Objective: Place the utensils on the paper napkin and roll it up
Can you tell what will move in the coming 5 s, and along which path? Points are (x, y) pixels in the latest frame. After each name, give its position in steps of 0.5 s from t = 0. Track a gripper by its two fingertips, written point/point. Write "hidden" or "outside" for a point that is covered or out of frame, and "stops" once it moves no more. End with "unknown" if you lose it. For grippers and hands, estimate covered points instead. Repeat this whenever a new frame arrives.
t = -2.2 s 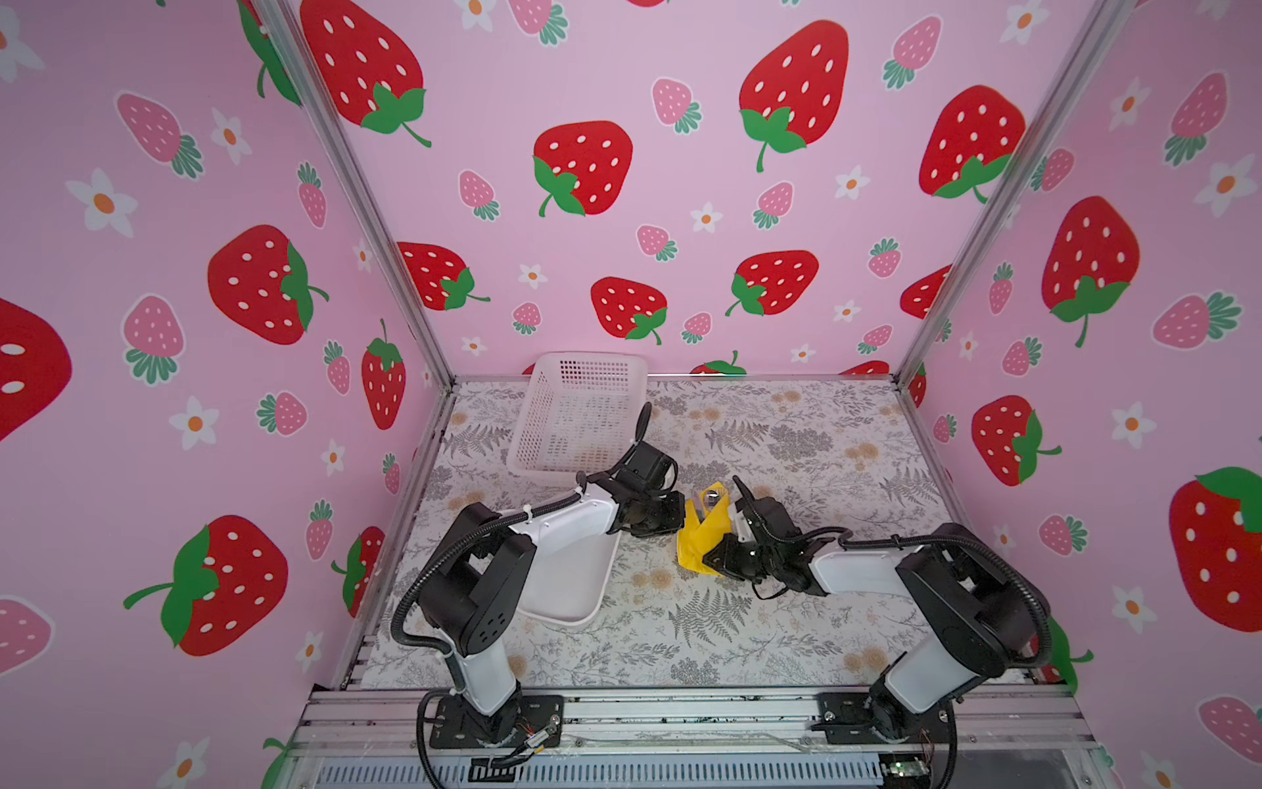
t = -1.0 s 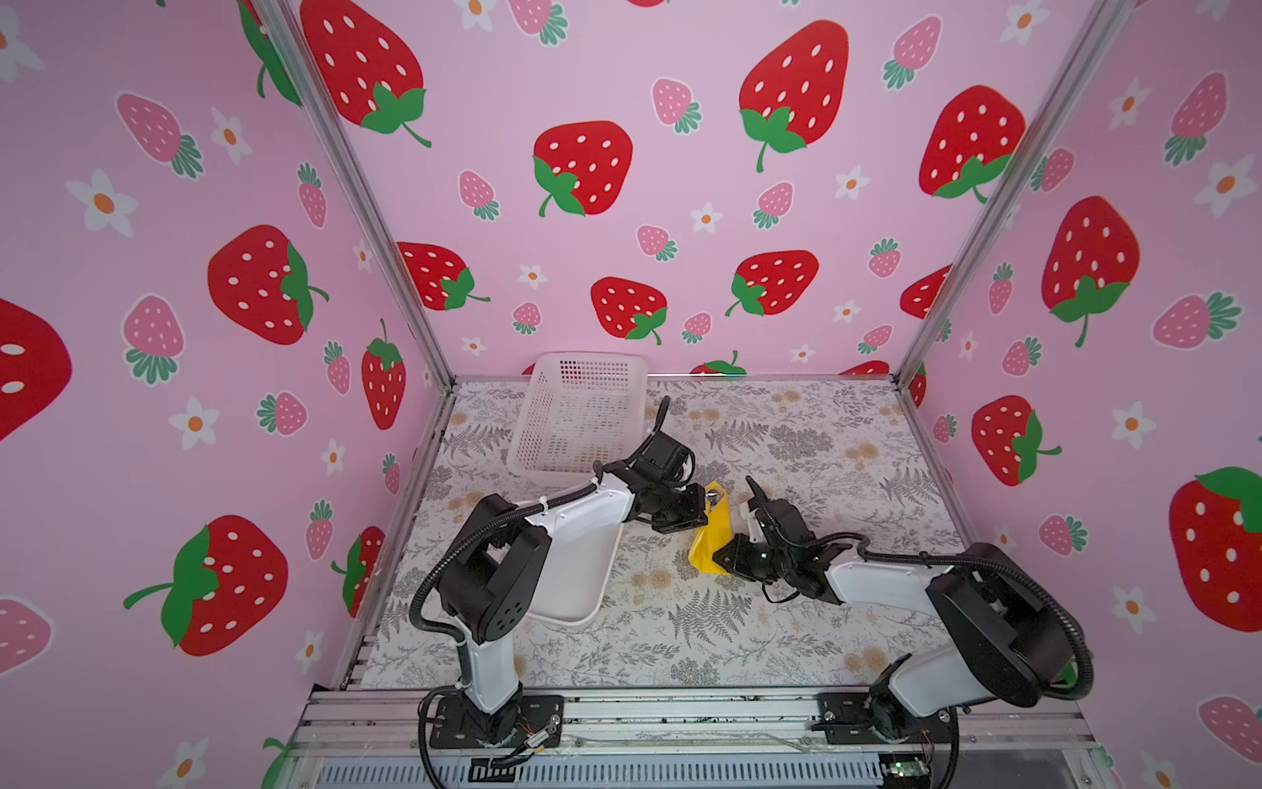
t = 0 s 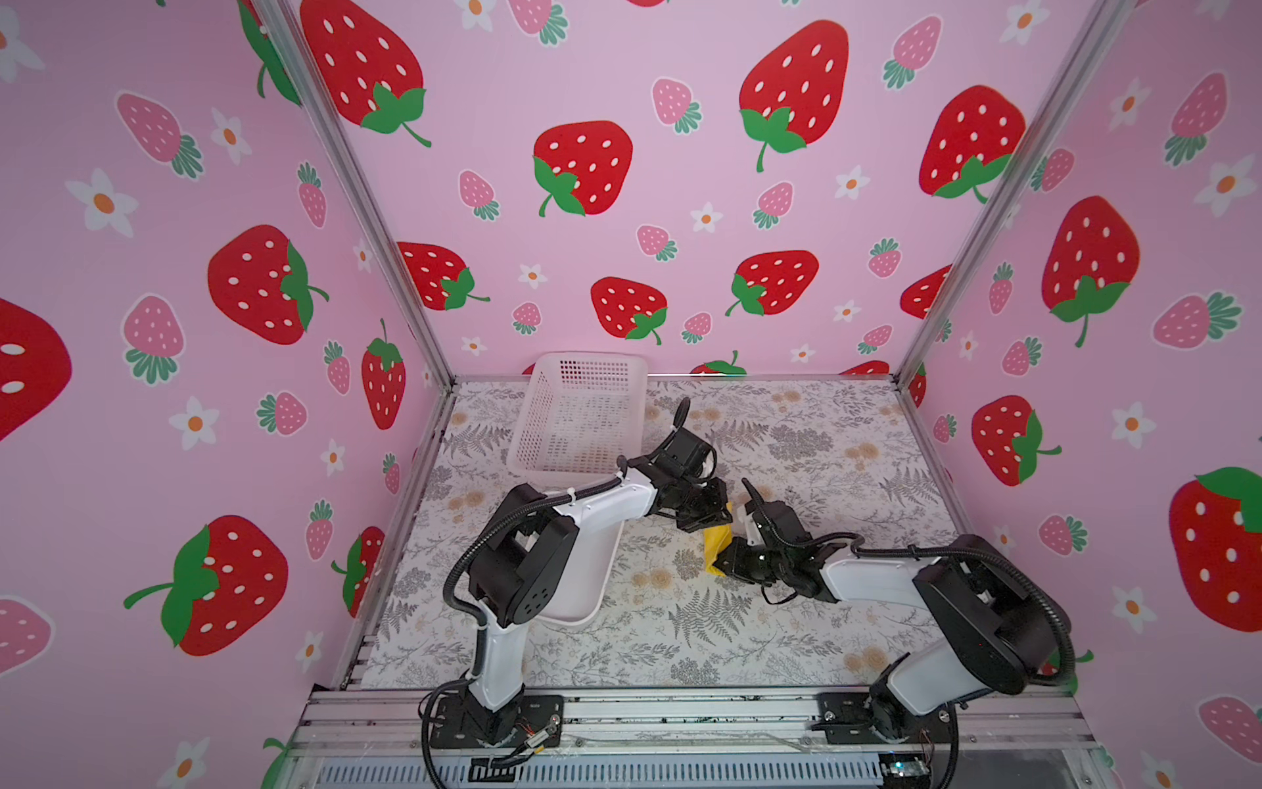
robot's right gripper: (711, 559)/(714, 561) (719, 553)/(723, 556) (733, 548)/(746, 557) (719, 549)/(740, 562) stops

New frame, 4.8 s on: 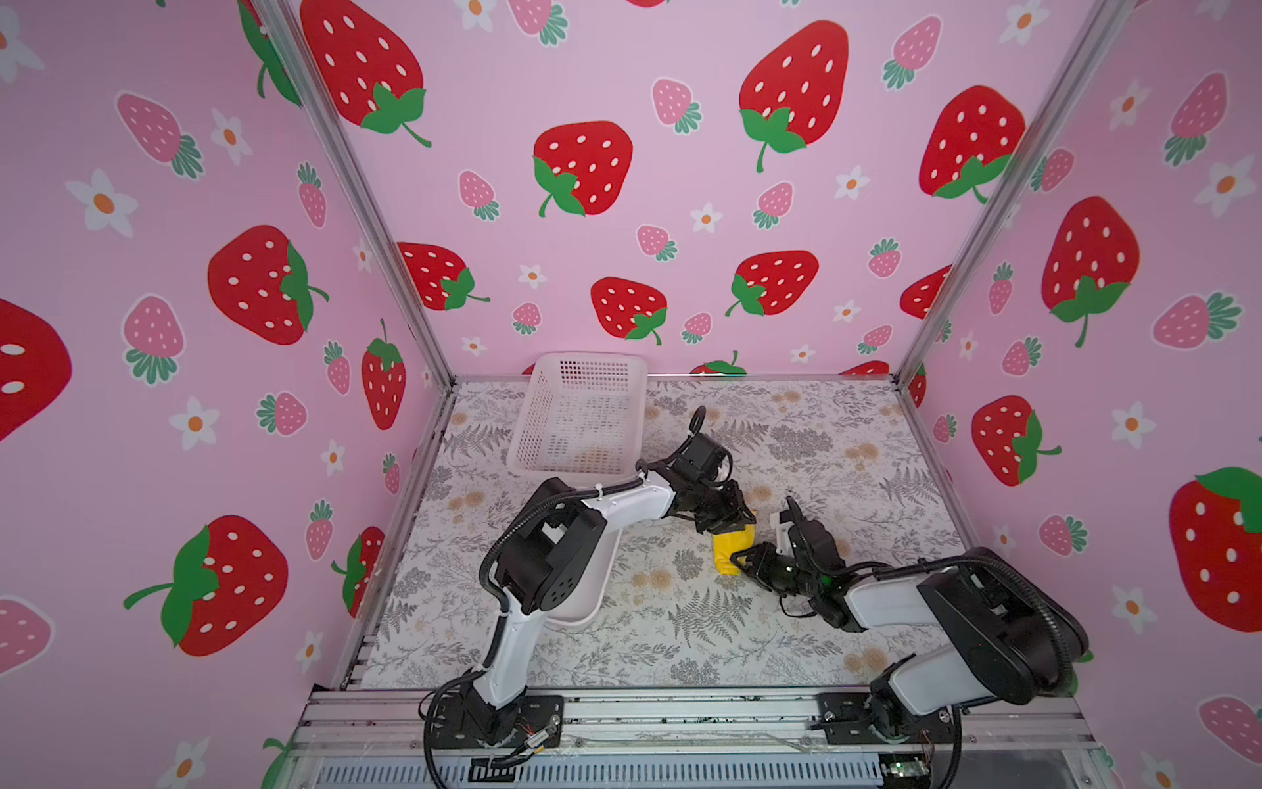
yellow paper napkin: (734, 533) (738, 533) (738, 533) (738, 533) (734, 533) (734, 533) (734, 535) (739, 560) stops
metal utensils: hidden (726, 527) (726, 527) (726, 527) (726, 527) (726, 527) (726, 529) (734, 554) stops
robot's left gripper: (746, 525)/(755, 520) (718, 515)/(725, 511) (725, 536)/(729, 534) (726, 539)/(729, 538) (727, 539)/(729, 537) (727, 538)/(729, 537) (723, 530)/(729, 527) (700, 550)/(707, 546) (718, 561)/(725, 558) stops
robot's right gripper: (729, 555)/(734, 559) (730, 556)/(734, 560) (731, 556)/(735, 560) (734, 548)/(741, 556) (728, 528)/(738, 539) (728, 528)/(732, 533) (730, 531)/(732, 533) (736, 559)/(738, 561) stops

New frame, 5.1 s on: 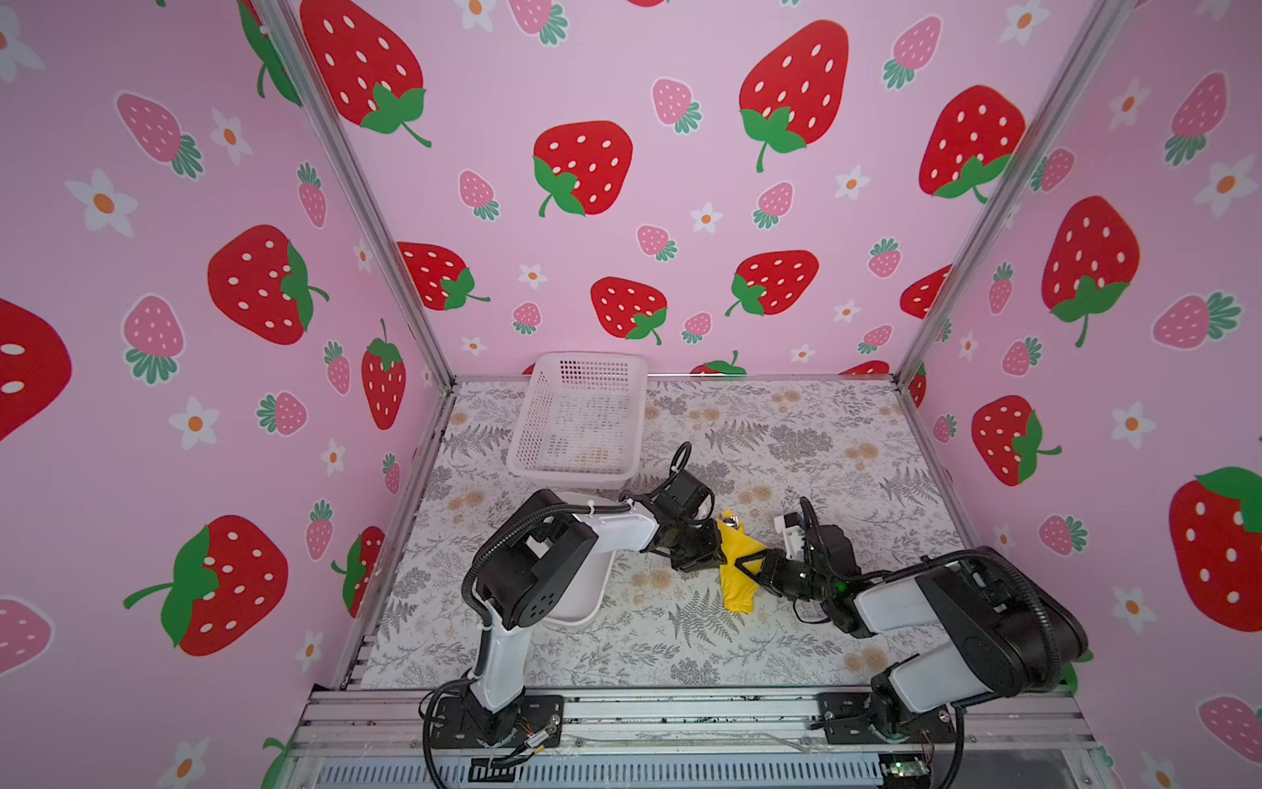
yellow paper napkin: (741, 564) (741, 562) (747, 544) (741, 523) (739, 496) (740, 484) (741, 476) stops
metal utensils: (735, 558) (735, 556) (741, 538) (732, 517) (730, 488) (730, 476) (732, 468) stops
robot's left gripper: (722, 564)/(727, 562) (717, 556)/(726, 552) (695, 542)/(710, 539) (685, 515)/(705, 508) (701, 498)/(714, 490) (717, 484)/(724, 475) (725, 472)/(729, 464) (738, 472)/(740, 466) stops
robot's right gripper: (735, 561)/(740, 565) (739, 559)/(740, 560) (740, 546)/(741, 547) (734, 527)/(735, 527) (733, 503)/(734, 503) (734, 493)/(734, 493) (735, 488)/(735, 487) stops

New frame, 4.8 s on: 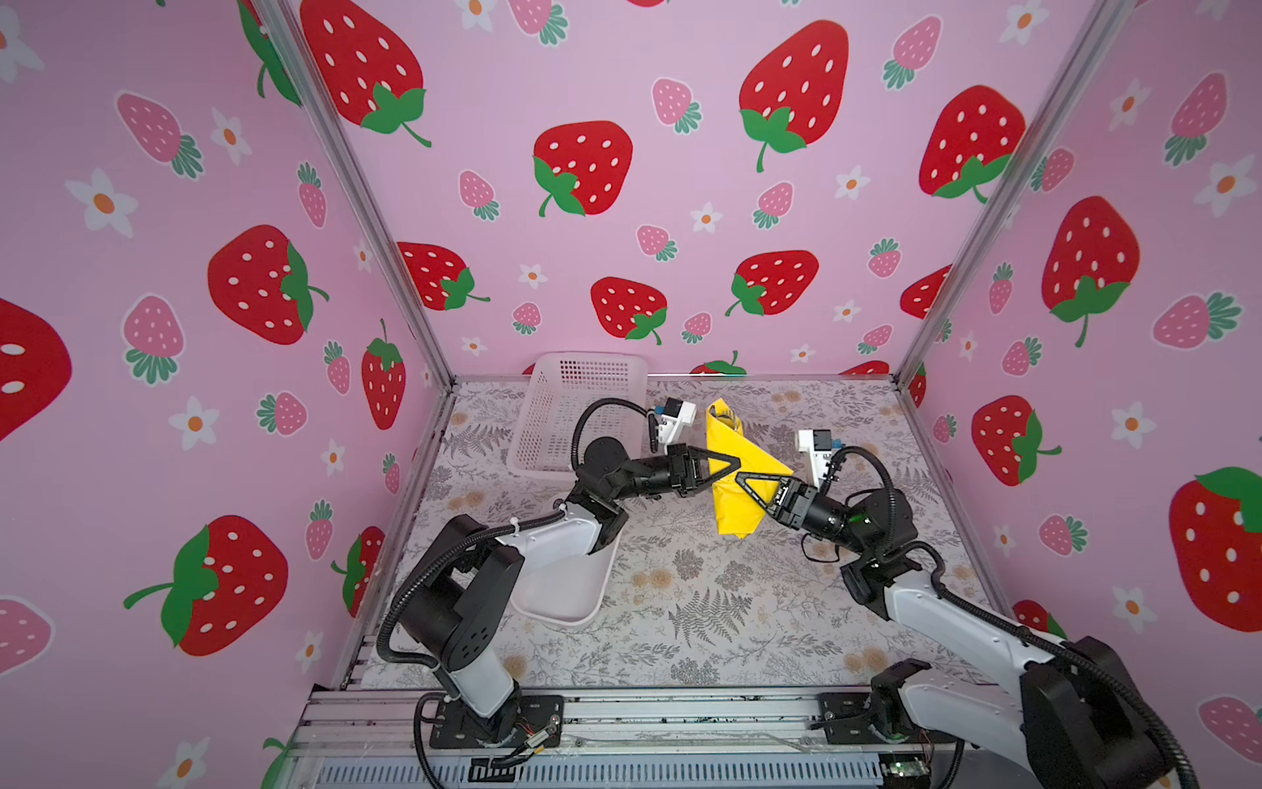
yellow paper napkin: (741, 469) (740, 468) (736, 467) (731, 466) (729, 466) (726, 467) stops
robot's right gripper: (737, 481)/(737, 481) (738, 480)/(738, 480) (747, 477)/(747, 477) (764, 472)/(769, 473) (776, 472)/(784, 473) (772, 466)/(778, 463) (726, 478)/(736, 476) (722, 479)/(734, 478) (716, 480)/(727, 478) (724, 482)/(733, 481) (726, 497)/(734, 496)

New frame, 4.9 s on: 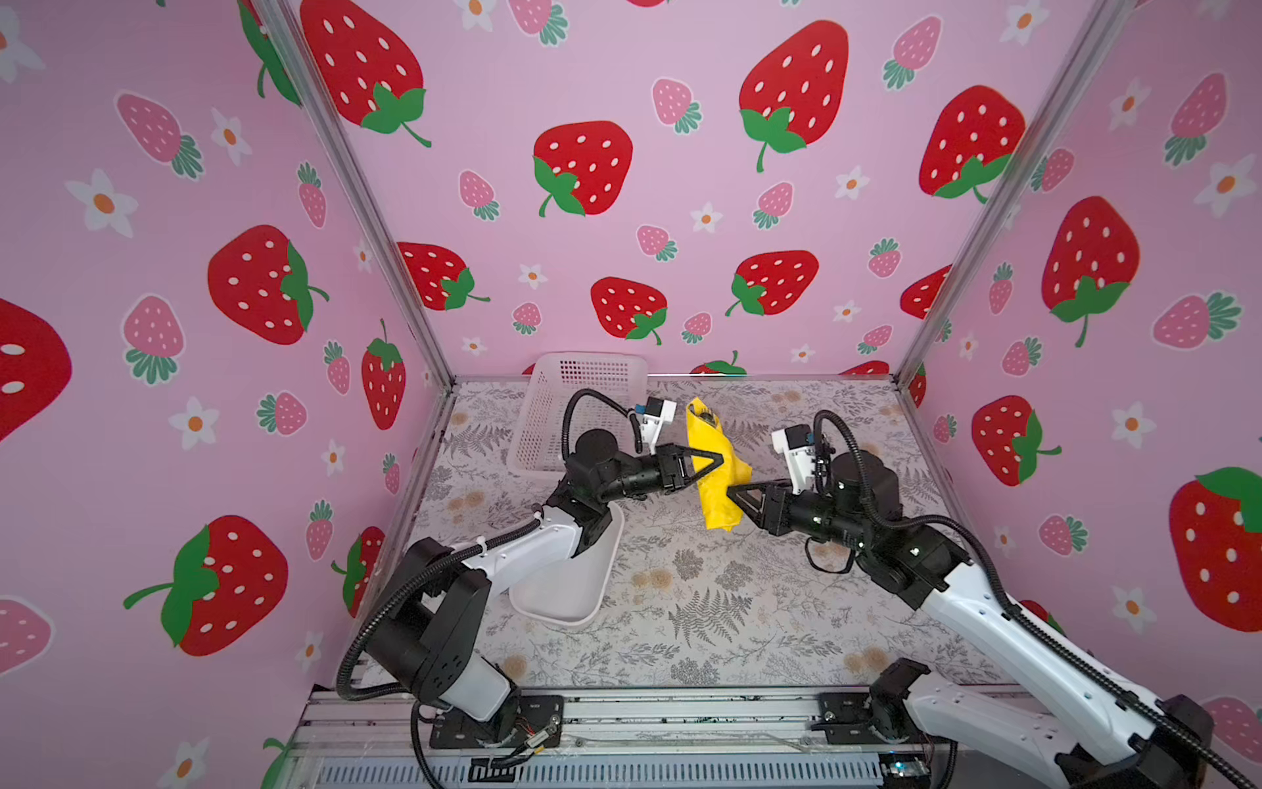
robot's right gripper: (727, 495)/(735, 494) (731, 511)/(737, 510) (747, 477)/(757, 474) (718, 478)/(730, 477) (709, 490)/(719, 488) (704, 494)/(710, 492) (704, 496)/(708, 494) (705, 494)/(707, 493) (709, 497)/(710, 497) stops

